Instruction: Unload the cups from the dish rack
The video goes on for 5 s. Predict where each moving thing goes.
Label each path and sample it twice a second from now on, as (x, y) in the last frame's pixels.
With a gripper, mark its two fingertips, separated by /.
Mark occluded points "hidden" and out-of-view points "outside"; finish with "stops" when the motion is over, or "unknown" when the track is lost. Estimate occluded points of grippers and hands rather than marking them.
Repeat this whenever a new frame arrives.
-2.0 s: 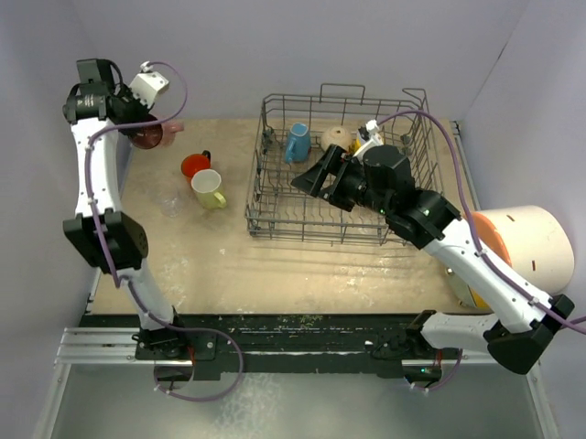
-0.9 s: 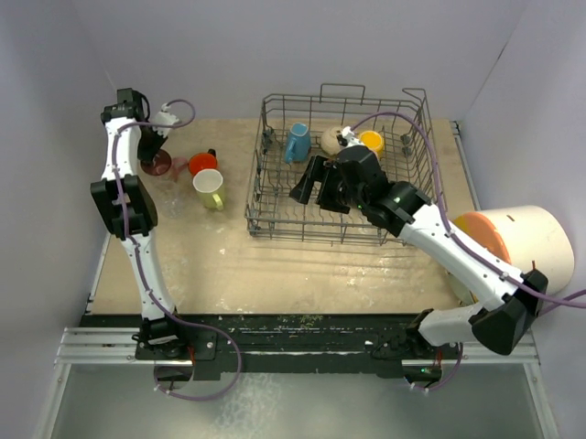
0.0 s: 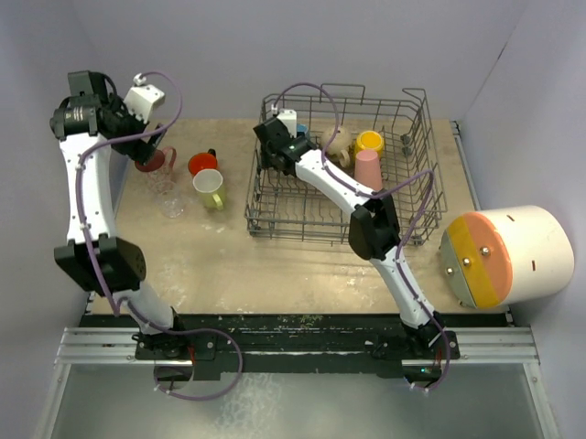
blue flower mug: (298, 143) hidden hidden hidden (296, 100) (266, 156) (234, 185) (212, 193) (201, 197) (181, 185) (175, 217)
robot's left gripper: (123, 136)/(153, 156) (134, 160)/(162, 179) (135, 162)/(162, 182) (136, 165)/(164, 184) (142, 161)/(168, 184) (169, 166)/(187, 201) (184, 170)/(197, 213) (188, 172)/(199, 205) (191, 178)/(191, 179) (170, 167)/(171, 168) (167, 208)/(167, 209)
robot's right gripper: (274, 160)/(296, 160) (283, 144)/(302, 145) (290, 148)/(299, 148) (295, 146)/(299, 146) (298, 106)/(302, 106) (275, 165)/(279, 166) (245, 196)/(246, 198) (228, 200)/(229, 203) (215, 213)/(215, 217) (267, 181)/(283, 196) (317, 174)/(345, 184)

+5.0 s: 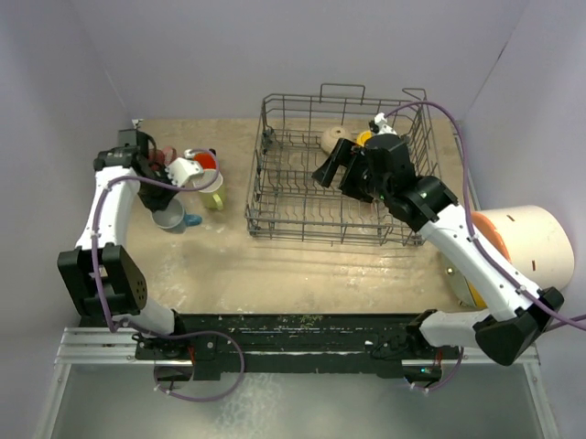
blue flower mug: (174, 217) (186, 222) (183, 221) stops
salmon pink tumbler: hidden (368, 176) (368, 176) (368, 176) (372, 173) (341, 154) (262, 186) (229, 192) (217, 191) (174, 144) (102, 186)
robot's left gripper: (166, 207)/(166, 208) (176, 213)/(177, 214) (169, 190)/(184, 211) (158, 158)/(180, 186) (162, 162)/(184, 189) (170, 155)/(192, 186) (190, 165)/(206, 205) (195, 170)/(208, 210) (201, 177)/(202, 180) (159, 126)/(161, 129) (86, 188)/(88, 190)
robot's right gripper: (315, 174)/(343, 184) (349, 168)/(379, 175) (353, 157)/(385, 160) (353, 163)/(381, 164) (361, 162)/(382, 161) (361, 121)/(385, 126) (266, 168)/(280, 178) (241, 173)/(246, 187) (228, 176)/(229, 191) (293, 155)/(306, 173) (309, 175)/(333, 187)

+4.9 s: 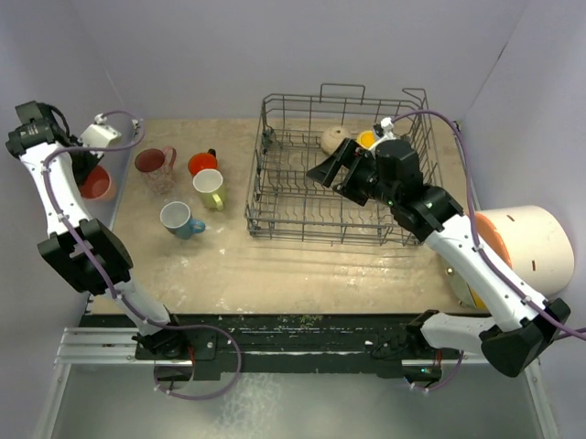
salmon pink tumbler: (98, 184) (127, 203) (141, 210) (136, 207) stops
beige round mug: (336, 143) (336, 143) (336, 143) (336, 143) (336, 143) (336, 141) (336, 132) (299, 119) (262, 153) (214, 181) (202, 194)
robot's left gripper: (84, 180)/(86, 182) (114, 208)/(116, 209) (120, 199)/(133, 210) (113, 162)/(138, 182) (151, 167)/(173, 187) (153, 168)/(175, 189) (156, 168)/(179, 191) (164, 171)/(185, 197) (180, 166)/(197, 203) (187, 165)/(202, 204) (189, 168)/(192, 175)
robot's right gripper: (309, 173)/(333, 186) (309, 173)/(334, 183) (312, 151)/(342, 157) (335, 139)/(355, 141) (338, 156)/(352, 156) (340, 160)/(345, 159) (339, 147)/(344, 147) (308, 132)/(314, 132) (268, 171)/(272, 172) (224, 199)/(225, 202) (211, 214)/(212, 218)

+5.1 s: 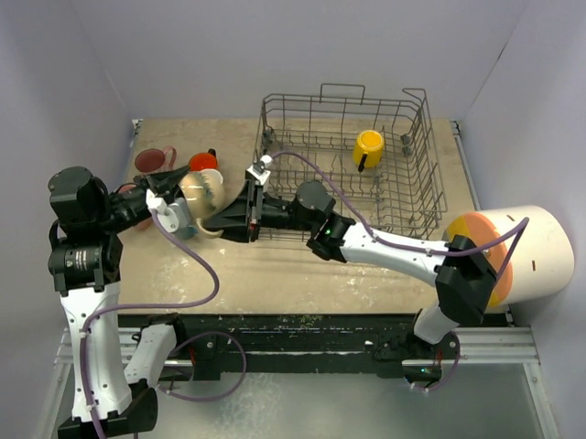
beige round mug: (201, 197) (191, 204) (211, 242) (221, 244) (228, 245) stops
yellow mug with black handle: (368, 148) (368, 148) (368, 148) (368, 148) (368, 148) (368, 148) (368, 148) (368, 148) hidden (351, 119) (282, 152)
robot's left gripper: (191, 170)/(192, 171) (190, 177)/(191, 180) (212, 223)/(212, 226) (222, 228)/(222, 230) (226, 223)/(226, 235) (214, 178)/(219, 209) (199, 182)/(208, 220) (199, 184)/(210, 222) (195, 185)/(207, 223) (190, 187)/(204, 226) (190, 179)/(206, 219)
robot's right gripper: (205, 222)/(206, 228) (272, 177)/(286, 191) (333, 163)/(358, 177) (344, 163)/(374, 175) (349, 148)/(380, 158) (352, 152)/(377, 156) (356, 160)/(374, 162) (363, 157)/(372, 158) (368, 160)/(369, 160) (365, 125)/(367, 126) (280, 182)/(282, 183)

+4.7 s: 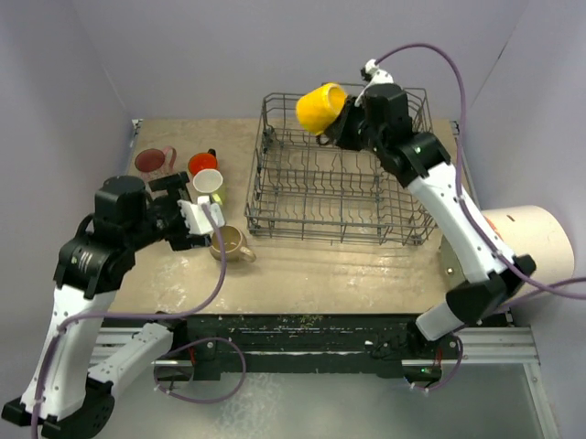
yellow mug with black handle: (321, 110) (247, 189) (224, 219) (225, 237) (239, 255) (262, 270) (283, 277) stops
robot's left gripper: (187, 182)/(202, 222) (195, 184)/(210, 225) (205, 194)/(213, 219) (211, 208)/(212, 210) (234, 233)/(234, 235) (269, 253)/(268, 255) (291, 262)/(286, 270) (301, 225)/(291, 259) (188, 173)/(216, 201) (176, 216)/(208, 230) (190, 229)/(219, 242)
robot's right gripper: (327, 131)/(330, 132) (254, 217)/(256, 217) (230, 250)/(231, 251) (226, 256)/(227, 257) (318, 182)/(343, 192) (336, 190)/(369, 201) (343, 180)/(377, 193) (352, 181)/(386, 194) (365, 179)/(402, 190) (387, 193)/(423, 204) (410, 208)/(445, 225)

